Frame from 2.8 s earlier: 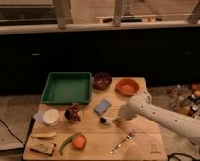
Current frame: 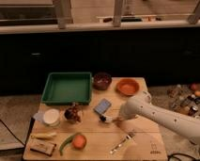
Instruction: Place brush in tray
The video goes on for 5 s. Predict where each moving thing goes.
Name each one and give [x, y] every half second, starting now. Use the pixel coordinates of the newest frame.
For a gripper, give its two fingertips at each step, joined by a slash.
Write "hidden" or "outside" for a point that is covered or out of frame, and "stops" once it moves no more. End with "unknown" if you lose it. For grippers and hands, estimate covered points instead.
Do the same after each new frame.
white dish brush with black bristles: [117, 119] [117, 122] [118, 121] [118, 120] [118, 120] [117, 118] [114, 116] [111, 113] [108, 111] [105, 109] [102, 106]
robot's right gripper: [121, 125]/[118, 108] [121, 127]/[118, 107] [122, 128]/[118, 108] [121, 124]/[119, 111] [120, 118]/[120, 116] [121, 117]/[121, 116] [121, 116]/[121, 115] [119, 110]/[118, 109] [115, 106]/[115, 105] [112, 103]/[112, 102] [109, 101]/[109, 100]

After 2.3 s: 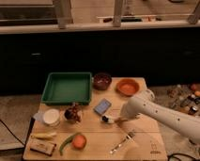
white dish brush with black bristles: [118, 119] [115, 117] [112, 114] [109, 112] [106, 110] [103, 107] [100, 105] [97, 102] [94, 100] [91, 98] [88, 95]
robot's right gripper: [121, 118]/[121, 116] [121, 117]/[121, 116] [119, 112]/[119, 111] [116, 108]/[116, 107] [113, 105]/[112, 103] [110, 102]/[109, 101] [107, 100]/[107, 99] [103, 98]/[102, 97] [99, 97]/[98, 96] [95, 96]/[94, 95] [91, 94]/[91, 93]

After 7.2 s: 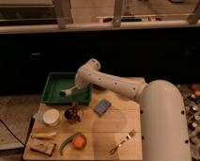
white dish brush with black bristles: [73, 89] [73, 89] [73, 89] [73, 89] [73, 89] [74, 91] [75, 92] stops
robot's right gripper: [76, 87]/[76, 86] [75, 87]/[75, 86] [75, 87]/[75, 86] [76, 88]/[75, 87] [77, 90]/[75, 86] [79, 94]/[72, 81] [79, 95]/[71, 79] [80, 95]/[72, 79] stops

